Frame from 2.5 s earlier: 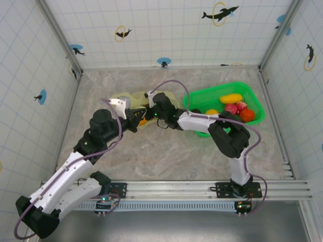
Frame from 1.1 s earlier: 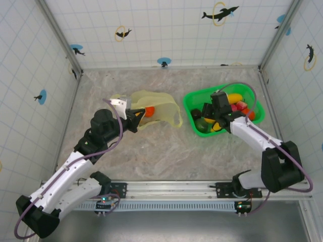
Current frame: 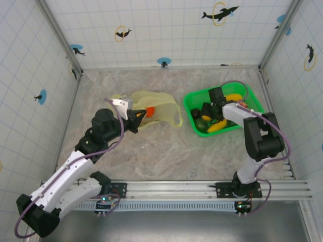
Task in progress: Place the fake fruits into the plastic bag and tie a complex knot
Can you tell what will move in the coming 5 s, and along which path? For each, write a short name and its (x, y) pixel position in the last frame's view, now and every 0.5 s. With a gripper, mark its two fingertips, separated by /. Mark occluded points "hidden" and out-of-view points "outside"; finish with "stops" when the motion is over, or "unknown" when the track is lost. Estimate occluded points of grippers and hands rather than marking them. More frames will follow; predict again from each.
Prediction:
yellow lemon: (208, 116) (209, 110) (196, 93) (159, 110) (144, 115) (141, 116) (138, 117) (139, 119) stops
robot's left gripper: (145, 111)/(145, 111) (146, 111)/(146, 111) (145, 110)/(145, 110) (142, 109)/(142, 109) (138, 108)/(138, 108) (137, 109)/(137, 109) (136, 108)/(137, 108) (139, 110)/(139, 110) (141, 111)/(141, 111) stops
robot's right gripper: (203, 111)/(215, 115) (205, 105)/(217, 108) (192, 90)/(203, 92) (154, 110)/(164, 105) (140, 116)/(149, 112) (126, 98)/(140, 95) (135, 103)/(144, 99) (153, 106)/(156, 104) (185, 96)/(192, 94) (219, 99)/(231, 102) (224, 103)/(237, 106)

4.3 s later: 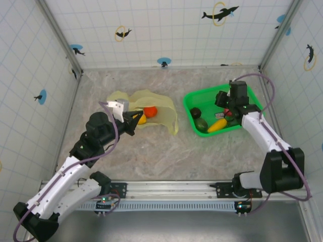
red apple: (231, 109) (231, 109) (230, 110) (209, 105) (187, 99) (161, 119) (142, 112) (136, 107) (138, 109) stops
robot's left gripper: (142, 112)/(142, 112) (142, 113)/(142, 113) (142, 113)/(142, 113) (141, 112)/(141, 112) (139, 112)/(139, 112) (135, 112)/(135, 112) (134, 113)/(134, 113) (133, 112)/(133, 112) (134, 111)/(134, 111) stops
robot's right gripper: (216, 95)/(227, 98) (224, 101)/(238, 104) (224, 109)/(236, 112) (224, 105)/(234, 107) (188, 99)/(198, 96) (153, 128)/(160, 120) (137, 113)/(145, 106) (132, 106)/(145, 100) (142, 108)/(150, 103) (162, 109)/(167, 105) (205, 104)/(215, 105)

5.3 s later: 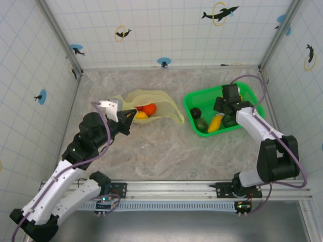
yellow plastic bag: (146, 107) (148, 107) (148, 107) (148, 108) (148, 108) (148, 108) (145, 110) (140, 113) (138, 113) (134, 112) (134, 112)
yellow lemon: (141, 116) (142, 116) (141, 116) (142, 117) (142, 117) (142, 118) (142, 120) (141, 123) (140, 121) (136, 113) hidden
plump yellow mango: (231, 98) (231, 98) (231, 98) (232, 100) (232, 100) (226, 96) (197, 105) (160, 122) (149, 129) (136, 123) hidden
robot's left gripper: (135, 111)/(135, 111) (137, 112)/(137, 112) (136, 110)/(137, 110) (137, 110)/(137, 110) (137, 109)/(137, 109) (136, 109)/(136, 109) (134, 118)/(134, 118) (132, 125)/(132, 125) (127, 128)/(127, 128) (121, 133)/(121, 133) (119, 133)/(119, 133)
robot's right gripper: (217, 104)/(230, 107) (228, 102)/(240, 107) (230, 96)/(235, 107) (230, 95)/(232, 105) (230, 96)/(231, 102) (231, 94)/(233, 100) (192, 93)/(197, 93) (156, 132)/(160, 126) (148, 132)/(152, 127) (135, 121)/(140, 117) (140, 130)/(145, 126)

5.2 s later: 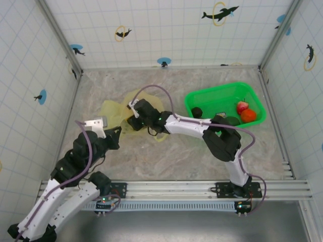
yellow plastic bag: (134, 112) (135, 111) (136, 111) (139, 111) (142, 111) (143, 111) stops
orange tangerine: (248, 115) (248, 115) (248, 115) (248, 115) (248, 115) (248, 115) (247, 115) (245, 114) (230, 99) (184, 92) (158, 116)
robot's left gripper: (120, 128)/(120, 128) (123, 122)/(123, 122) (122, 122)/(122, 122) (131, 120)/(131, 120) (135, 118)/(135, 118) (135, 121)/(135, 121) (134, 120)/(135, 120) (135, 121)/(135, 121) (135, 120)/(135, 120) (136, 118)/(136, 118) (133, 116)/(133, 116)
robot's right gripper: (128, 121)/(135, 116) (127, 124)/(136, 118) (141, 122)/(148, 117) (160, 110)/(165, 103) (223, 96)/(234, 99) (239, 104)/(254, 106) (241, 110)/(256, 113) (240, 110)/(252, 113) (234, 94)/(246, 98) (179, 90)/(189, 88) (151, 122)/(158, 115)

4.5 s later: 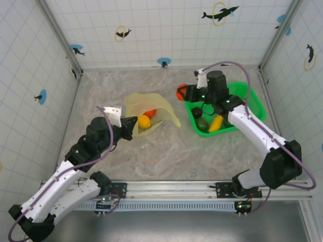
green plastic basket: (225, 108) (225, 108) (225, 108) (225, 108) (225, 108) (225, 108) (222, 104) (212, 91) (203, 78) (201, 75) (201, 75)
orange tangerine: (184, 92) (158, 116) (146, 120) (140, 121) (138, 121) (137, 121) (136, 120) (137, 121) (137, 122) (136, 122) (135, 118)
red strawberry: hidden (240, 104) (240, 104) (240, 104) (240, 104) (240, 104) (237, 101) (226, 87) (215, 73) (212, 71) (212, 71)
slender yellow mango: (216, 124) (216, 124) (216, 124) (216, 124) (216, 124) (216, 123) (214, 119) (206, 103) (198, 88) stops
dark round fruit: (197, 112) (197, 112) (197, 112) (197, 112) (197, 112) (197, 112) (195, 109) (187, 95) (179, 81) (177, 79) (177, 79)
olive green avocado: (202, 124) hidden hidden hidden (202, 124) (202, 124) (200, 120) (192, 106) (184, 92) (182, 89) hidden
dark green avocado: (231, 122) (231, 122) (231, 122) (231, 122) hidden hidden (228, 116) (217, 98) (206, 80) (205, 78) (205, 78)
robot's left gripper: (136, 118)/(136, 118) (133, 116)/(133, 116) (133, 115)/(133, 115) (133, 114)/(133, 114) (133, 113)/(133, 113) (133, 113)/(133, 113) (132, 113)/(132, 113) (131, 110)/(131, 110) (131, 110)/(131, 110) (128, 112)/(128, 112) (127, 109)/(127, 109)
robot's right gripper: (180, 89)/(190, 88) (151, 122)/(158, 115) (136, 115)/(145, 110) (135, 114)/(142, 110) (163, 104)/(163, 104) (239, 124)/(239, 124) (231, 128)/(231, 128) (212, 92)/(216, 96) (182, 121)/(190, 113) (174, 139)/(176, 128) (170, 117)/(170, 116)

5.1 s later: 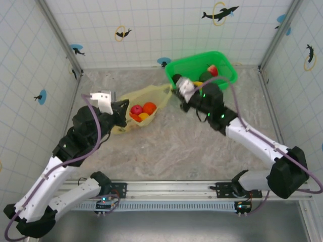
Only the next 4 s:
yellow plastic bag: (141, 108) (160, 110) (160, 112) (162, 111) stops
yellow lemon: (143, 117) (174, 120) (169, 130) (169, 123) (169, 121) stops
red apple: (137, 110) (170, 117) (171, 122) (170, 115) stops
plump yellow mango: (123, 127) (153, 138) (146, 138) (149, 134) (150, 134) stops
orange tangerine: (135, 117) (156, 124) (150, 125) (146, 121) (145, 120) (145, 120) (145, 120) (145, 120) hidden
orange tangerine: (149, 108) (187, 113) (185, 121) (183, 115) stops
robot's left gripper: (128, 102)/(128, 102) (127, 84)/(127, 84) (132, 86)/(132, 86) (134, 100)/(139, 101) (129, 106)/(143, 117) (128, 111)/(143, 124) (133, 104)/(149, 117) (144, 103)/(155, 113) (154, 105)/(154, 105)
robot's right gripper: (172, 92)/(172, 92) (181, 67)/(182, 67) (193, 73)/(193, 73) (192, 84)/(192, 84) (192, 83)/(192, 82) (193, 81)/(193, 81) (191, 81)/(191, 81) (190, 82)/(190, 82) (182, 90)/(190, 86)

